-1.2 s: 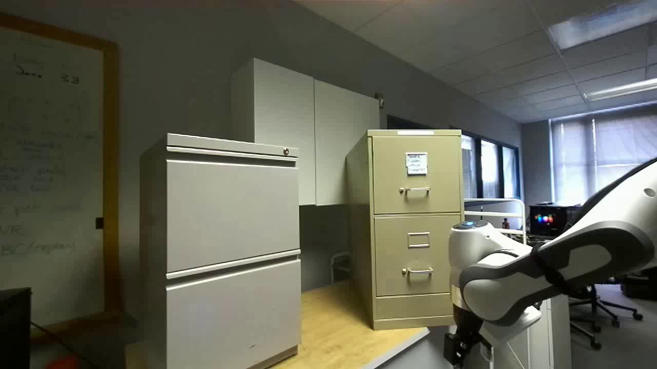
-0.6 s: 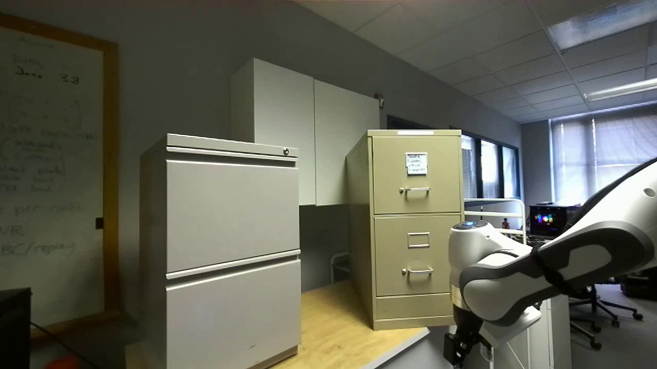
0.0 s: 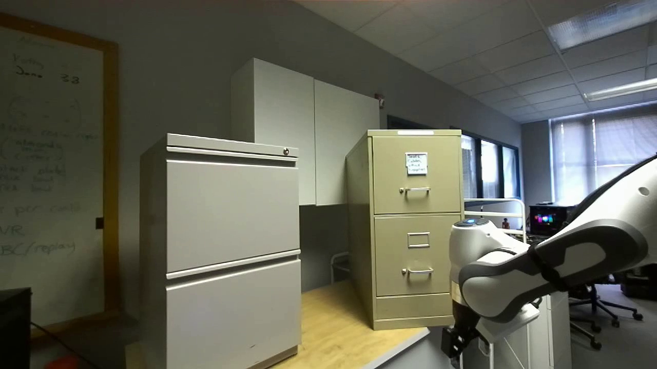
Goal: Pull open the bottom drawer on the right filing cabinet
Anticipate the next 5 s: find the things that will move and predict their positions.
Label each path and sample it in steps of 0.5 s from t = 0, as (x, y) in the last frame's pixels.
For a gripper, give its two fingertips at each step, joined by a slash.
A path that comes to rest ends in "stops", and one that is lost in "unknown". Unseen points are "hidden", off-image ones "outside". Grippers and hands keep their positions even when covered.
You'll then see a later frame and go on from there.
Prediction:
gripper: (484, 351)/(457, 366) (467, 311)/(440, 317) (455, 282)/(429, 279) (446, 266)/(424, 256) (440, 268)/(421, 254) (445, 281)/(427, 265) (440, 288)/(422, 273) (435, 287)/(420, 278) (429, 279)/(424, 276) stops

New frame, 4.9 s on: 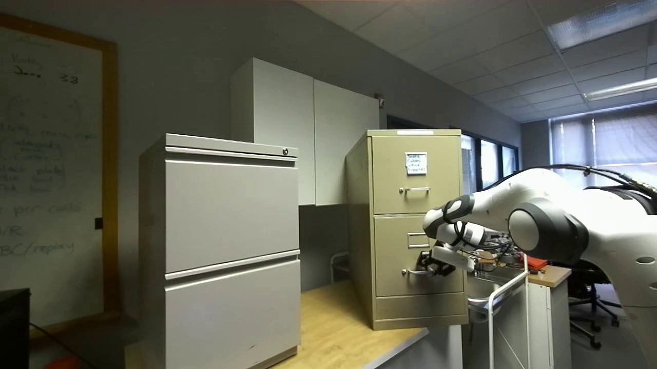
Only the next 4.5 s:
olive-green drawer with metal handle: (418, 255) (422, 258) (430, 265) (439, 272) (447, 277) (454, 283) (458, 285) stops
gripper: (430, 278)/(427, 277) (437, 282)/(433, 281) (450, 290)/(446, 290) (464, 301)/(460, 300) (481, 315)/(477, 314) (501, 326)/(485, 323) (518, 329)/(484, 323) (522, 328)/(488, 322) (533, 292)/(498, 288) (536, 255)/(502, 253)

